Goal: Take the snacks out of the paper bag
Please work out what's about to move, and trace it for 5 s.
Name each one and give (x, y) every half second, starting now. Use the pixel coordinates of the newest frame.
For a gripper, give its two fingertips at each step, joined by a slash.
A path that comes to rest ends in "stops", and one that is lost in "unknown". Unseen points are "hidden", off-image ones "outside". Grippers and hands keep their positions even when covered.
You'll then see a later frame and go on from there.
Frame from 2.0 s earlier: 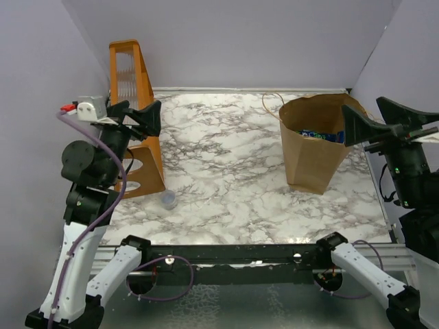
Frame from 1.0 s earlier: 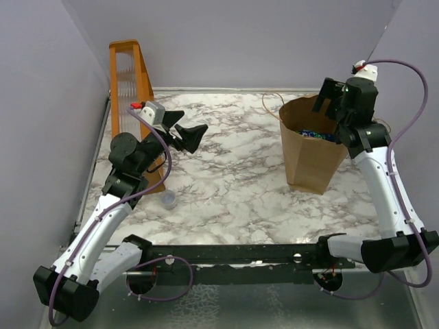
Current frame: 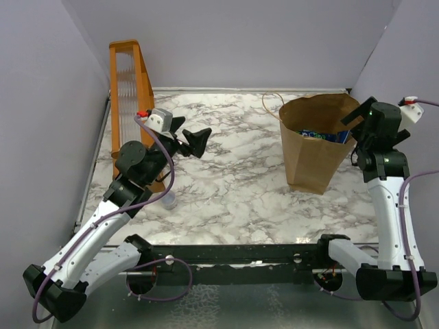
brown paper bag: (319, 141) (319, 141) (319, 141) (319, 140) (318, 140) (316, 140) (309, 139) (303, 137) (287, 146) (276, 160) (280, 167)
blue and red chip packet: (333, 141) (333, 141) (333, 141) (333, 140) (332, 140) (331, 139) (324, 136) hidden hidden (280, 153) (283, 160)
blue and green Burts chip packet: (317, 140) (317, 140) (317, 140) (317, 140) (316, 140) (315, 140) (309, 138) hidden hidden (274, 160) (277, 168)
teal snack packet: hidden hidden hidden hidden hidden hidden hidden hidden hidden (275, 172) (279, 180)
robot's left gripper: (186, 117)/(211, 128) (182, 117)/(207, 126) (184, 119)/(210, 128) (185, 119)/(210, 128) (186, 119)/(211, 128) (189, 122)/(213, 130) (190, 123)/(214, 130) (188, 121)/(211, 128) (200, 122)/(219, 131) (233, 155)/(244, 169) (265, 187)/(275, 195)
robot's right gripper: (354, 115)/(374, 136) (363, 111)/(378, 127) (363, 104)/(374, 118) (361, 96)/(371, 111) (356, 93)/(366, 107) (349, 90)/(360, 102) (354, 89)/(360, 93) (340, 80)/(340, 80) (278, 91)/(278, 91) (273, 133)/(273, 133) (274, 146)/(274, 146)

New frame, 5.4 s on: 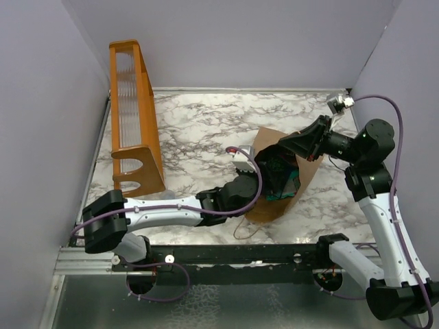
robot's left gripper: (268, 171)/(282, 172) (276, 166)/(290, 162) (271, 165)/(284, 161) (272, 168)/(291, 168) (276, 173)/(293, 184) (224, 164)/(246, 178) (194, 157)/(218, 157) (211, 191)/(228, 189) (244, 188)/(259, 187) (256, 170)/(269, 167) (227, 170)/(243, 170)
robot's right gripper: (279, 141)/(279, 141) (280, 140)/(280, 140) (288, 142)/(288, 142) (287, 141)/(287, 141) (287, 140)/(287, 140) (288, 139)/(288, 139) (288, 137)/(288, 137) (290, 134)/(290, 134) (291, 135)/(291, 135) (291, 139)/(291, 139) (282, 138)/(282, 138)

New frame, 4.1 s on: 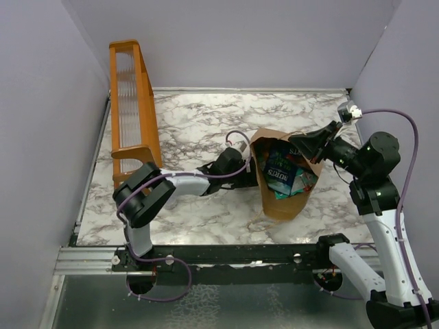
teal snack packet: (292, 184) (291, 184) (290, 185) (287, 185) stops
robot's left gripper: (251, 184)/(265, 182) (252, 167)/(265, 164) (223, 172)/(238, 173) (236, 183)/(252, 188) (251, 184)/(261, 187) (282, 177)/(292, 176) (274, 171)/(285, 167) (275, 164)/(289, 161) (271, 164)/(286, 159) (280, 162)/(292, 158) (289, 161)/(295, 160)
robot's right gripper: (290, 136)/(290, 136) (291, 139)/(291, 139) (280, 137)/(280, 137) (262, 136)/(262, 136) (266, 133)/(266, 133) (271, 132)/(271, 132) (275, 131)/(275, 131) (276, 133)/(276, 133) stops

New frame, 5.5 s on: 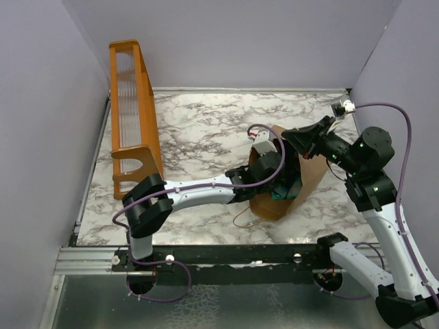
blue and red chip packet: (285, 165) (283, 171) (280, 171) (280, 169) (279, 166) (269, 161) (241, 146) (212, 128) (204, 128) (193, 125) (193, 128)
blue and green Burts chip packet: (281, 173) (280, 179) (278, 182) (277, 182) (276, 181) (280, 177) (283, 173) stops
robot's left gripper: (292, 161)/(292, 161) (282, 159)/(283, 159) (272, 159)/(273, 160) (273, 151)/(273, 151) (271, 146)/(272, 146) (267, 139)/(267, 139) (234, 124)/(234, 124) (206, 110)/(207, 110) (202, 114)/(203, 114) (194, 112)/(195, 112) (195, 117)/(204, 120)
robot's right gripper: (283, 132)/(283, 132) (287, 132)/(287, 132) (288, 131)/(288, 131) (290, 131)/(290, 131) (290, 131)/(290, 131) (290, 131)/(290, 131) (292, 131)/(292, 131) stops

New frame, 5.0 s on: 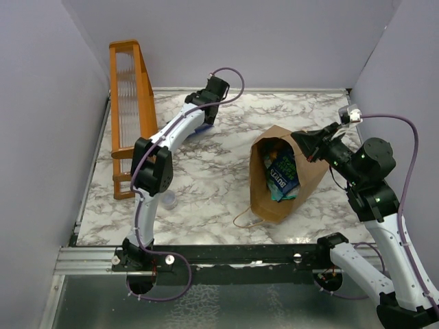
blue and green Burts chip packet: (283, 173) (283, 173) (283, 173) (283, 173) (282, 172) (282, 171) (280, 168) (279, 165) (275, 168) (265, 171) (234, 153)
robot's left gripper: (195, 117)/(204, 120) (200, 118)/(216, 121) (245, 181)/(258, 191) (275, 184)/(287, 195) (276, 176)/(289, 187) (274, 175)/(293, 191) (271, 171)/(286, 182) (271, 172)/(272, 173) (269, 173)/(270, 174) (263, 181)/(264, 182) (225, 163)/(227, 164)
robot's right gripper: (294, 132)/(294, 132) (293, 132)/(293, 132) (292, 132)/(292, 132) (292, 132)/(292, 132) (293, 130)/(293, 130) (293, 131)/(293, 131) (294, 130)/(294, 130) (294, 131)/(294, 131) (294, 130)/(294, 130) (294, 130)/(294, 130) (295, 123)/(295, 123)

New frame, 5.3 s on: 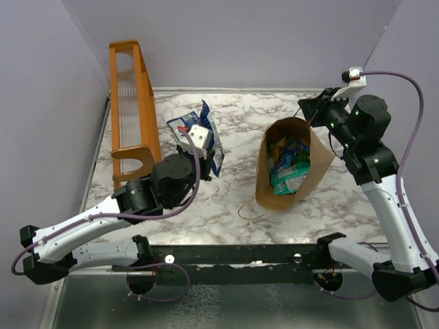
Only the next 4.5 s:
brown paper bag: (292, 164) (293, 163) (297, 170) (296, 173) (296, 175) (296, 175) (295, 175) stops
blue and green Burts chip packet: (212, 138) (191, 112) (191, 121) (190, 126) (189, 130) stops
teal snack packet: (290, 179) (290, 179) (296, 184) (296, 185) (295, 186) (295, 186) (294, 186) (293, 188) (292, 190) (290, 190)
small blue candy packet: (289, 154) (289, 154) (291, 160) (290, 162) (289, 163) (289, 163) (291, 162) (291, 162) hidden hidden
robot's left gripper: (212, 150)/(214, 151) (199, 125)/(201, 126) (196, 127)/(197, 128) (191, 121)/(203, 124) (210, 130)/(226, 134) (267, 182)/(278, 193) (292, 185)/(301, 192) (291, 179)/(299, 184) (284, 168)/(293, 173) (278, 161)/(295, 173)
robot's right gripper: (300, 101)/(300, 101) (307, 104)/(307, 104) (308, 108)/(308, 108) (305, 110)/(306, 110) (300, 115)/(300, 115) (299, 115)/(299, 115) (297, 116)/(298, 116) stops

